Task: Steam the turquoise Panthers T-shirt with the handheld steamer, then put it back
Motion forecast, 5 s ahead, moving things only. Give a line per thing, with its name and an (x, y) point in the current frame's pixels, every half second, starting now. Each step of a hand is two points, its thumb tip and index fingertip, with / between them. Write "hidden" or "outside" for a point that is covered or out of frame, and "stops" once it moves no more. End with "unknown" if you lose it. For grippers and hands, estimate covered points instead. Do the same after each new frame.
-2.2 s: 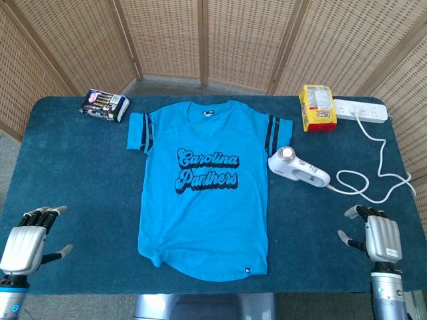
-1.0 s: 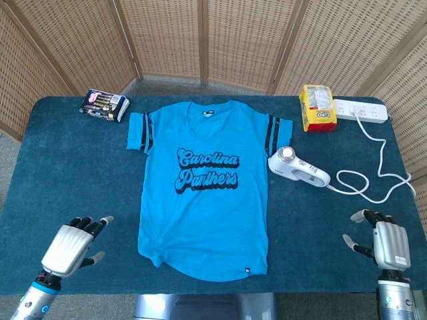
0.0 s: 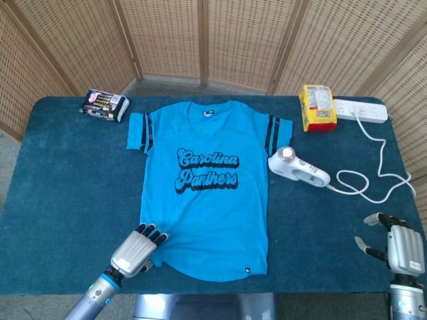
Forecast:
left robot hand: (152, 263)/(167, 235) (157, 257)/(167, 239) (157, 253)/(165, 240) (157, 251)/(164, 241) (157, 251)/(164, 241) (160, 250)/(167, 240) stops
right robot hand: (356, 238)/(365, 221) (358, 237)/(368, 221) (355, 235)/(363, 219) (336, 228)/(342, 210) (308, 211)/(311, 185) (294, 193)/(296, 155) (294, 186)/(297, 147) (295, 181)/(297, 142) (297, 179)/(296, 140) (305, 177)/(304, 136) (313, 175)/(314, 136)

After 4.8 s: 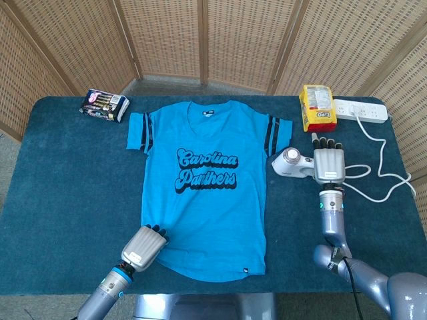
white handheld steamer: (302, 165) (304, 165) (304, 165) (302, 166) (296, 169) (280, 179) (263, 195) (252, 201) (243, 203) (238, 203) (247, 201)
right robot hand: (313, 175)/(314, 133) (313, 175)/(314, 140) (313, 175)/(311, 145) (310, 175)/(308, 148) (303, 177)/(301, 151) (288, 187)/(284, 161) (270, 199)/(264, 174) (258, 205)/(252, 180) (249, 208)/(242, 183) (245, 208)/(238, 184) (254, 207)/(249, 182)

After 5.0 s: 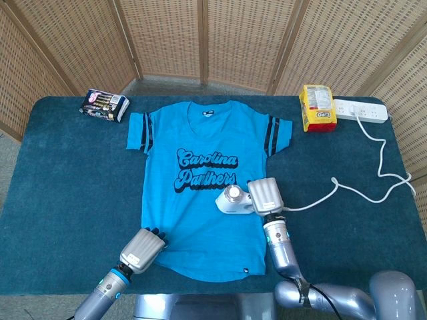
white handheld steamer: (247, 201) (246, 203) (236, 207) (244, 203) (247, 204) (237, 206) (240, 198) (245, 195) (244, 205) (244, 210) (248, 198)
right robot hand: (254, 207)/(249, 182) (252, 207)/(247, 183) (239, 211)/(233, 187) (247, 208)/(242, 184) (249, 208)/(244, 184) (240, 211)/(234, 187) (242, 202)/(237, 179) (247, 199)/(242, 175) (246, 209)/(240, 185) (248, 215)/(241, 191) (250, 203)/(244, 179)

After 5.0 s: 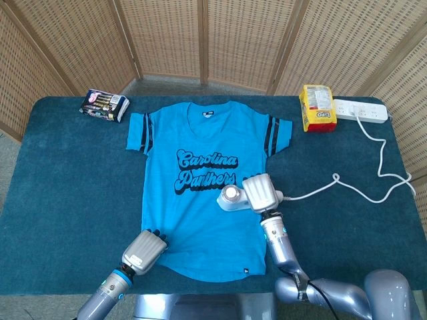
white handheld steamer: (248, 198) (254, 188) (251, 192) (244, 202) (242, 208) (247, 198) (250, 189) (250, 193) (251, 207) (253, 217) (250, 216)
right robot hand: (250, 203)/(244, 179) (256, 193)/(252, 168) (254, 197)/(249, 174) (248, 208)/(242, 186) (246, 214)/(240, 192) (249, 203)/(244, 180) (253, 194)/(248, 172) (252, 198)/(248, 176) (254, 212)/(248, 190) (255, 222)/(248, 201) (252, 221)/(244, 200)

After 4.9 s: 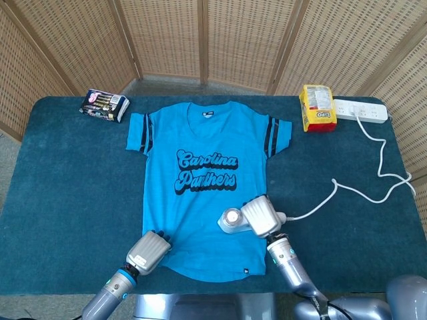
white handheld steamer: (250, 220) (251, 205) (278, 182) (294, 172) (295, 174) (293, 176) stops
left robot hand: (165, 254)/(172, 245) (164, 253)/(170, 244) (163, 254)/(170, 244) (163, 254)/(170, 245) (163, 254)/(170, 244) (163, 254)/(171, 243) (161, 255)/(172, 240) (154, 257)/(169, 236) (133, 255)/(148, 230) (89, 249)/(99, 221) (54, 254)/(56, 226)
right robot hand: (252, 225)/(244, 204) (253, 210)/(247, 188) (281, 189)/(277, 167) (298, 180)/(294, 157) (298, 182)/(295, 158) (295, 185)/(292, 152) (291, 188)/(289, 149) (288, 190)/(286, 151) (281, 194)/(281, 160) (301, 215)/(306, 190) (327, 228)/(336, 211)

